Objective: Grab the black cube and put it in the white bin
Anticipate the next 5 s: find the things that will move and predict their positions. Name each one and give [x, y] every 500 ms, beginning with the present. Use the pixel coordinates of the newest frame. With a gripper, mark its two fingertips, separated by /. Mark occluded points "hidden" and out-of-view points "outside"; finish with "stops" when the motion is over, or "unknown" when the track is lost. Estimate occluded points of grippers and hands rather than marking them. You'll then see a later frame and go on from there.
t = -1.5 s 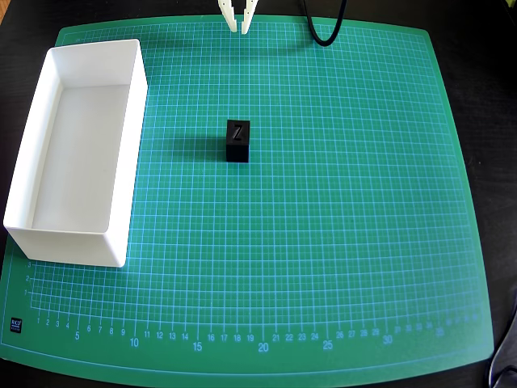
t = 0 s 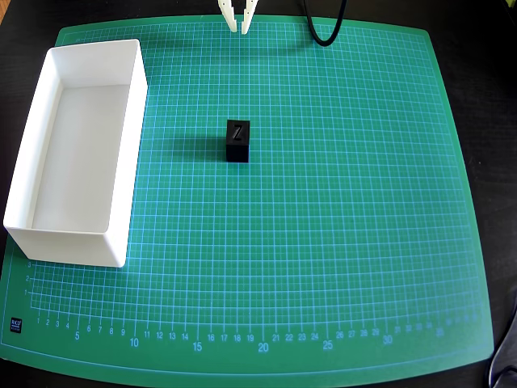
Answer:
gripper: [234, 32]/[244, 33] [218, 40]/[249, 46] [201, 49]/[254, 59] [188, 61]/[258, 76] [202, 121]/[268, 131] [202, 135]/[261, 144] [210, 141]/[257, 150] [218, 146]/[253, 153] [226, 145]/[250, 150] [225, 145]/[249, 150] [220, 144]/[244, 150]

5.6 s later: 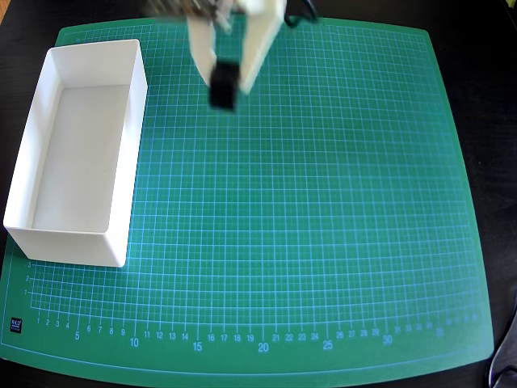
black cube: [225, 86] [145, 39] [81, 82] [49, 116] [53, 140] [47, 149] [79, 161] stops
gripper: [210, 85]/[243, 92] [131, 35]/[163, 46] [67, 78]/[96, 91] [37, 109]/[64, 124] [42, 133]/[69, 147] [36, 141]/[64, 155] [30, 141]/[63, 155] [43, 101]/[84, 114] outside outside outside

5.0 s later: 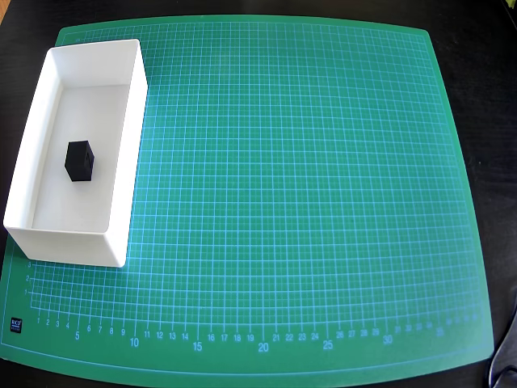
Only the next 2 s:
gripper: outside outside [206, 32]/[247, 32] [211, 33]/[250, 32] [238, 31]/[256, 32]

